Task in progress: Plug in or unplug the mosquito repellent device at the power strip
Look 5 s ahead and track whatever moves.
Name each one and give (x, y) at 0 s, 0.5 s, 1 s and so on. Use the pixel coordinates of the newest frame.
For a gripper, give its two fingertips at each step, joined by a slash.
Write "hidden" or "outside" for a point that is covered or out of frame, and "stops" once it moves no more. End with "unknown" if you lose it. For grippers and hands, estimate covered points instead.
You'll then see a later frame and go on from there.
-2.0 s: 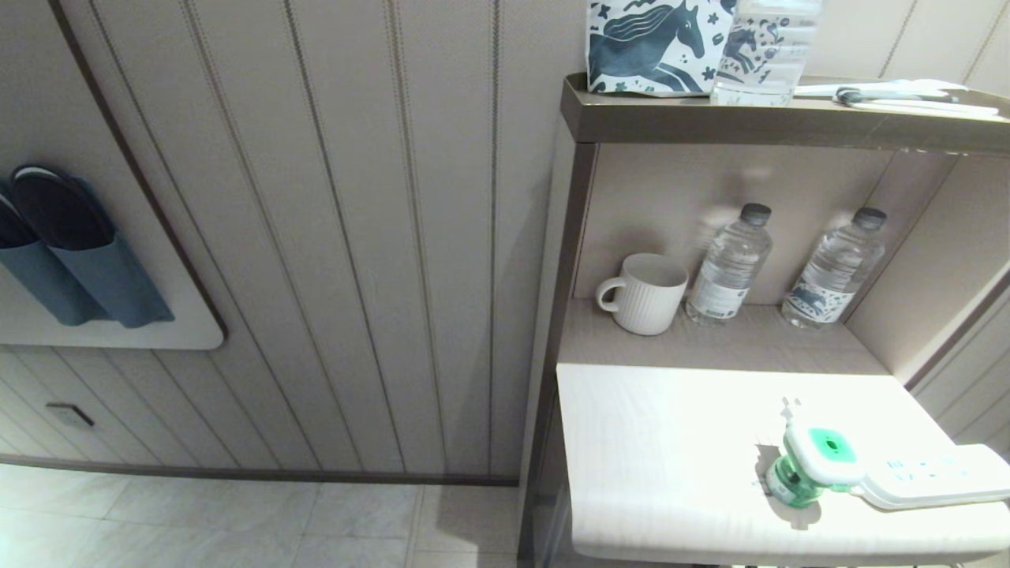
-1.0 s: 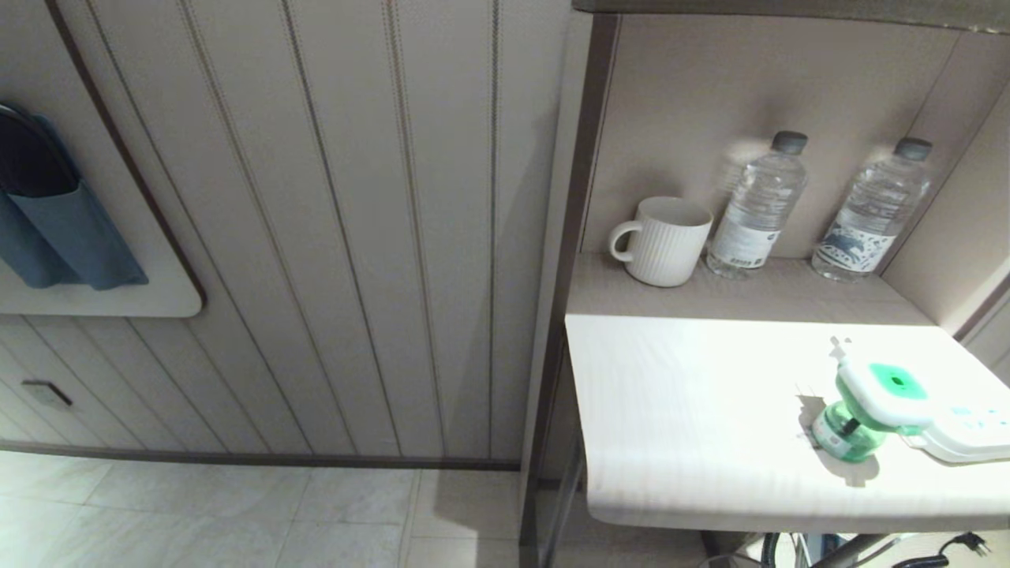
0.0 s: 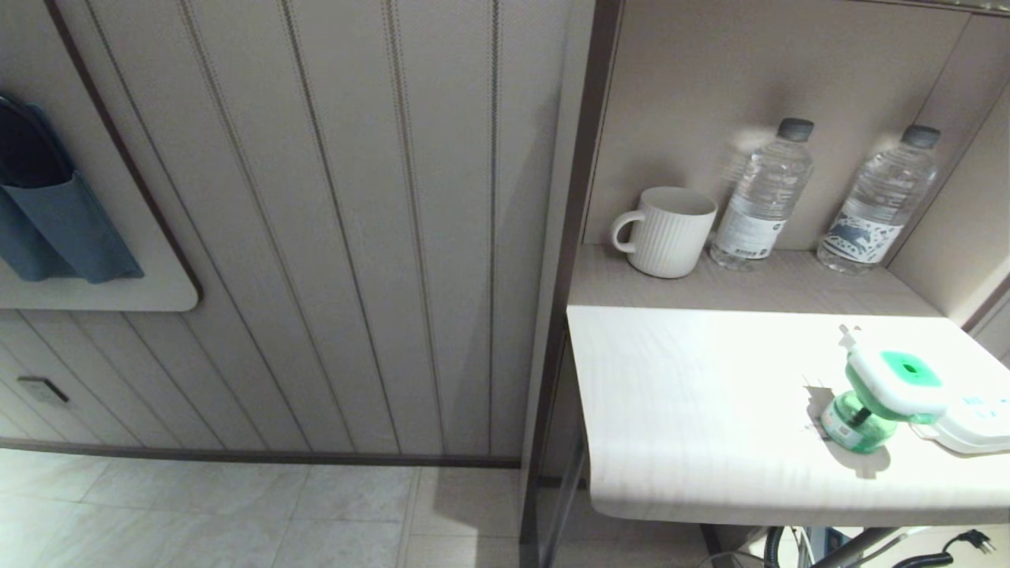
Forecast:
robot's right gripper: outside outside outside outside outside outside (924, 342)/(1008, 324) (874, 327)/(970, 319) (824, 350)/(917, 338) (810, 357)/(902, 344) (797, 355)/(889, 343)

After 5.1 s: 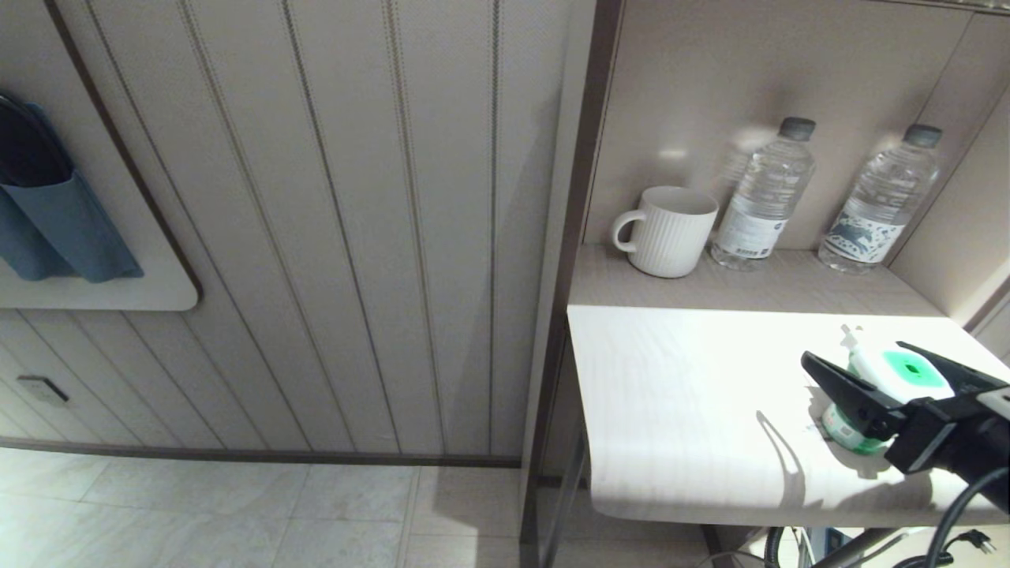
green and white mosquito repellent device: (879, 398) (878, 398) (875, 400) (914, 362) (960, 318) hidden hidden hidden hidden hidden hidden
robot's right gripper: (796, 357)/(888, 344) (793, 359)/(885, 346) (810, 357)/(865, 349) (813, 346)/(863, 340) (889, 279)/(948, 279) outside outside (1005, 280)/outside (995, 295)/outside (1005, 286)/outside outside

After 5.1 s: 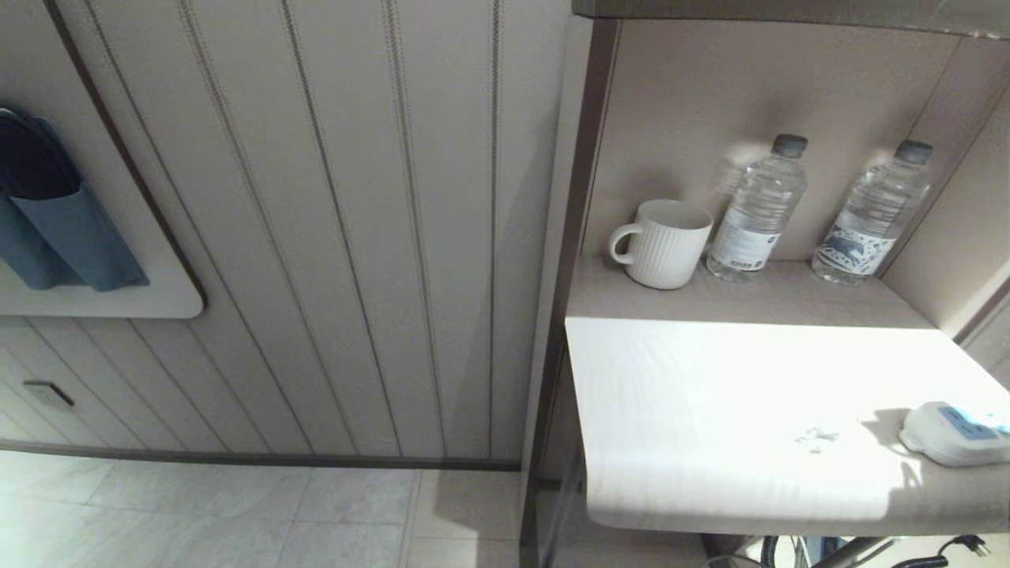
green and white mosquito repellent device: hidden hidden hidden (1007, 442) (1003, 458) (995, 469) (985, 475) (975, 481) (964, 483) (959, 483) (953, 483)
white and blue power strip: (982, 432) (942, 471) (925, 487) stops
robot's right gripper: outside outside outside (980, 448)/outside (962, 463)/outside (945, 473)/(997, 471) (918, 477)/(968, 476) (903, 477)/(951, 475) (893, 479)/(940, 477) (887, 481)/(933, 480) (882, 480)/(928, 479)

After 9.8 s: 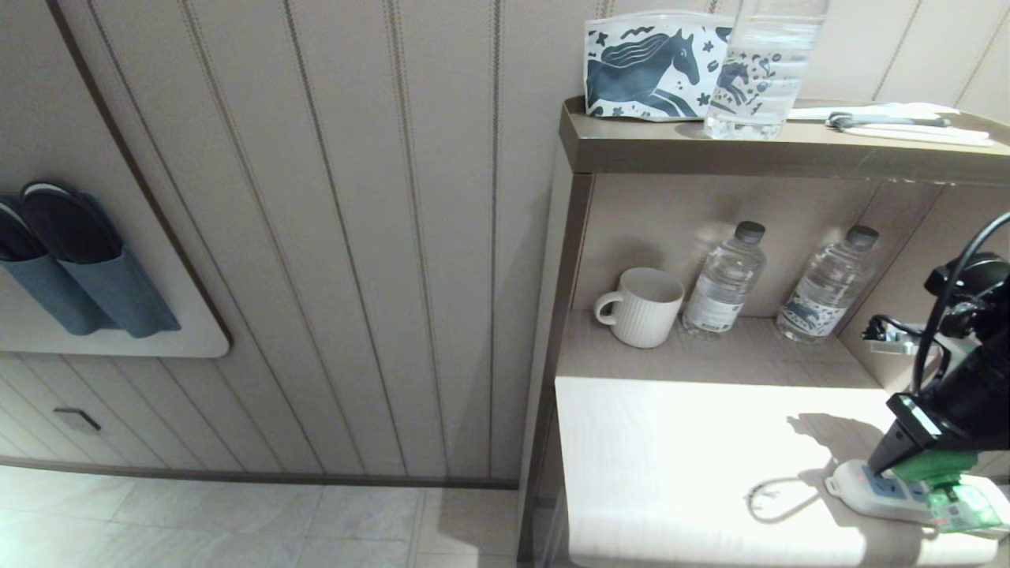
green and white mosquito repellent device: (944, 478) (943, 483) (940, 484) (936, 483) (927, 479) (921, 477) (916, 479) (913, 478) (911, 474) stops
robot's right gripper: (874, 471)/(922, 474) (873, 476)/(921, 479) (875, 481)/(923, 485) (864, 474)/(912, 481) (850, 470)/(898, 478) (844, 471)/(892, 481) (838, 485)/(886, 494) (834, 482)/(882, 490) (837, 474)/(884, 481) (823, 470)/(893, 480) (833, 455)/(916, 463)

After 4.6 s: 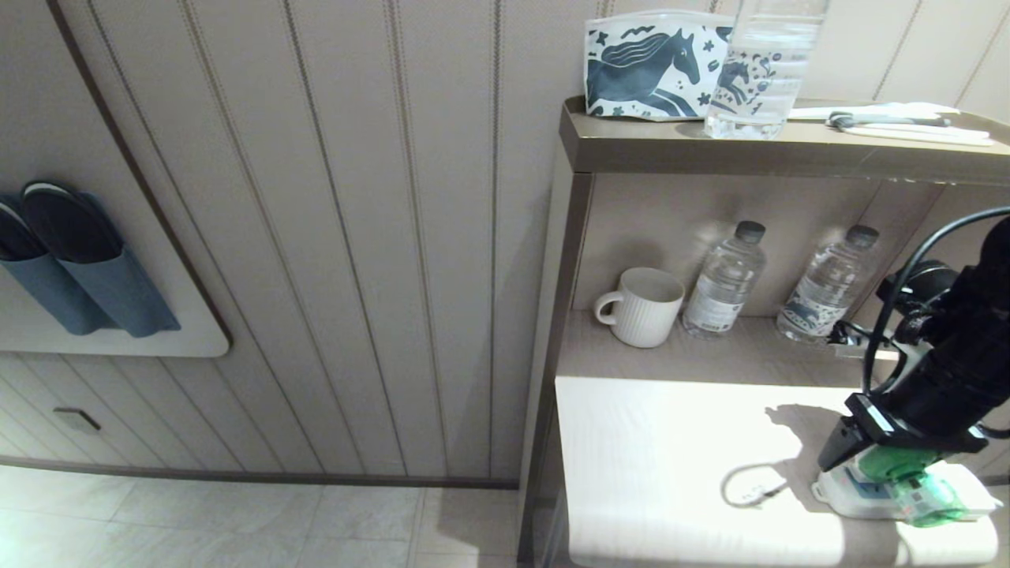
robot's right gripper: (822, 468)/(894, 478) (839, 452)/(925, 460) (913, 445)/(982, 446) outside outside outside outside outside outside stops

